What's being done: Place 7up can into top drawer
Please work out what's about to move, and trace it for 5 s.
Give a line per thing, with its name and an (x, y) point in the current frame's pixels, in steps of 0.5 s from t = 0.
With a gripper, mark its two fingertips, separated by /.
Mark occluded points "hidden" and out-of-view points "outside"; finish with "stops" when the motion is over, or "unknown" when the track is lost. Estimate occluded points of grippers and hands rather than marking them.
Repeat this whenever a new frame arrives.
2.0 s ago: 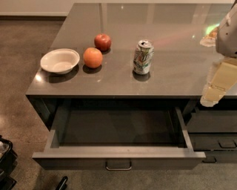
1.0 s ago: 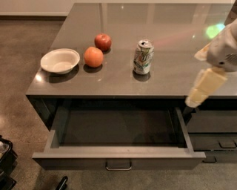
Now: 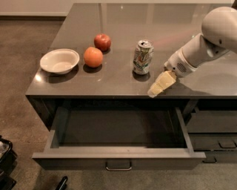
robot gripper: (151, 95)/(165, 66) (153, 93)/(168, 64) (154, 85)/(171, 58) (150, 79)/(169, 53) (147, 72)/(168, 49) (149, 75)/(169, 54) (151, 77)/(170, 60) (146, 77)/(166, 59) (137, 76)/(155, 55) (133, 75)/(146, 57) (135, 70)/(139, 60)

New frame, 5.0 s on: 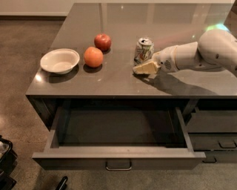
7up can: (144, 55) (143, 54) (146, 51) (160, 41) (193, 21) (207, 31) (204, 37) (193, 58) (181, 80) (173, 95) (172, 101)
robot gripper: (135, 70)/(139, 60) (135, 69)/(139, 61) (138, 66)/(141, 58) (151, 56)/(154, 48) (181, 39)/(184, 30) (194, 48)/(197, 40) (190, 55)/(193, 46) (181, 74)/(184, 65) (171, 97)/(174, 87) (164, 113)/(167, 103) (162, 119)/(166, 109)

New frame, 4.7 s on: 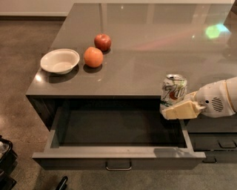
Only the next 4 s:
7up can: (173, 96) (172, 104) (163, 119) (152, 132) (145, 133) (138, 135) (135, 135) stops
gray drawer with metal handle: (119, 134) (119, 134) (119, 134) (119, 136) (119, 139) (119, 143) (119, 144) stops
robot gripper: (164, 114)/(167, 104) (161, 121)/(165, 111) (153, 136)/(156, 126) (143, 148)/(147, 138) (138, 149)/(141, 140) (133, 150)/(136, 141) (131, 151)/(134, 141) stops

